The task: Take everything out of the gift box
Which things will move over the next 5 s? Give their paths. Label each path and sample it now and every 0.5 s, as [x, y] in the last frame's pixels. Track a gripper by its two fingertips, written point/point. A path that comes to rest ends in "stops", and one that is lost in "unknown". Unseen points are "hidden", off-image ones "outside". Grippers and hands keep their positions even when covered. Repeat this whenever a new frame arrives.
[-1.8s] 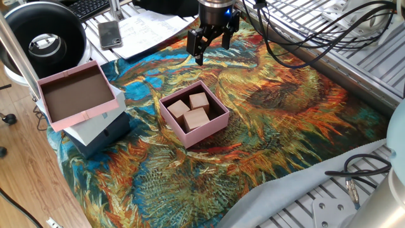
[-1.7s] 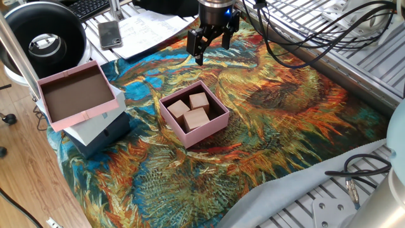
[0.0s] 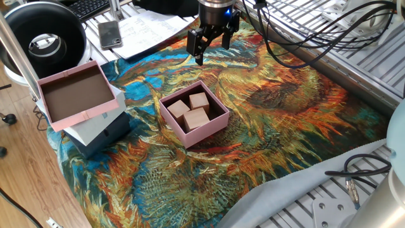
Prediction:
gripper: [200, 63]/[224, 50] [200, 63]/[224, 50] [200, 63]/[224, 49] [205, 58]/[206, 58] [200, 60]/[200, 60] [195, 69]/[197, 68] [190, 77]/[192, 76] [184, 80]/[185, 80] [180, 80]/[182, 80] [175, 76]/[183, 75] [171, 83]/[188, 79]

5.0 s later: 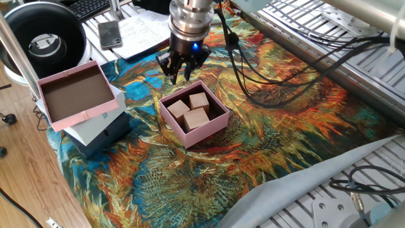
gripper: [171, 82]/[186, 78] [176, 96]/[195, 89] [181, 103]/[198, 94] [185, 105]/[203, 96] [185, 104]/[202, 93] [187, 107]/[207, 95] [185, 111]/[207, 100] [179, 114]/[203, 104] [181, 119]/[203, 109] [186, 123]/[207, 112] [186, 126]/[206, 114]

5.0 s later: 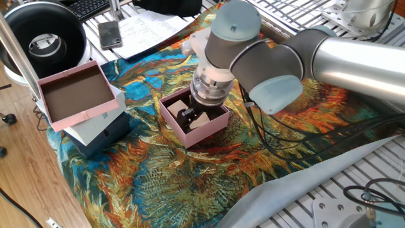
large wooden cube: [197, 122] [200, 121] [205, 117] [220, 104] [237, 100] [245, 103] [245, 106] [245, 106] [252, 102] [252, 100] [247, 100]
gripper: [186, 126]/[207, 114] [189, 125]/[202, 118] [194, 120]/[204, 114] [210, 104]/[219, 96] [229, 100]/[237, 91] [239, 102]/[247, 93] [236, 106]/[245, 98] [235, 105]/[244, 98] [245, 101]/[252, 94] [248, 97]/[254, 89] [242, 98]/[248, 90]

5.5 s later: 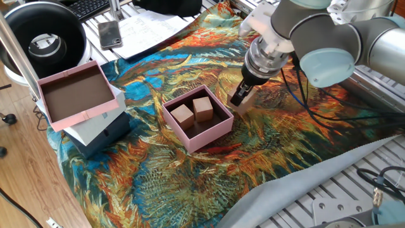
large wooden cube: [242, 99] [239, 101] [236, 102] [235, 104] stops
gripper: [234, 101]/[242, 91] [231, 103]/[238, 92] [229, 105]/[237, 93] [226, 107]/[236, 91] [227, 107]/[236, 91] [228, 103]/[235, 88] [215, 104]/[220, 87] [210, 111]/[214, 92] [210, 113]/[212, 94] [211, 109]/[217, 94] [207, 105]/[217, 91]

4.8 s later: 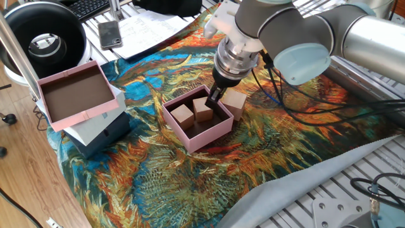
gripper: [209, 107]/[218, 92] [204, 103]/[215, 89] [202, 102]/[214, 89] [203, 105]/[213, 88] [203, 107]/[205, 88] [210, 112]/[209, 93] [209, 115]/[207, 96] [201, 114]/[198, 95] [201, 113]/[197, 94] [201, 116]/[200, 106] [211, 108]/[210, 101]

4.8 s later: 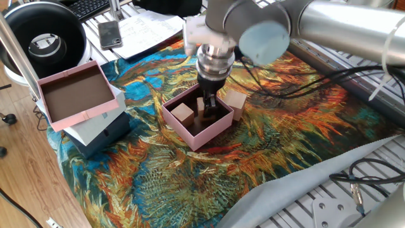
large wooden cube: [234, 105] [239, 104] [242, 102] stops
small wooden cube: [206, 109] [215, 101] [225, 99] [213, 102] [192, 101] [170, 103] [161, 108] [160, 112] [160, 115] stops
small wooden cube: [182, 115] [187, 113] [191, 111] stops
pink gift box: [198, 117] [202, 114] [206, 112] stops
gripper: [205, 114]/[204, 106] [221, 98]/[220, 92] [226, 100]/[226, 94] [216, 106]/[218, 100] [189, 102]/[194, 97] [166, 103]/[172, 99] [156, 108]/[161, 104] [157, 112]/[162, 108] [156, 117]/[162, 111] stops

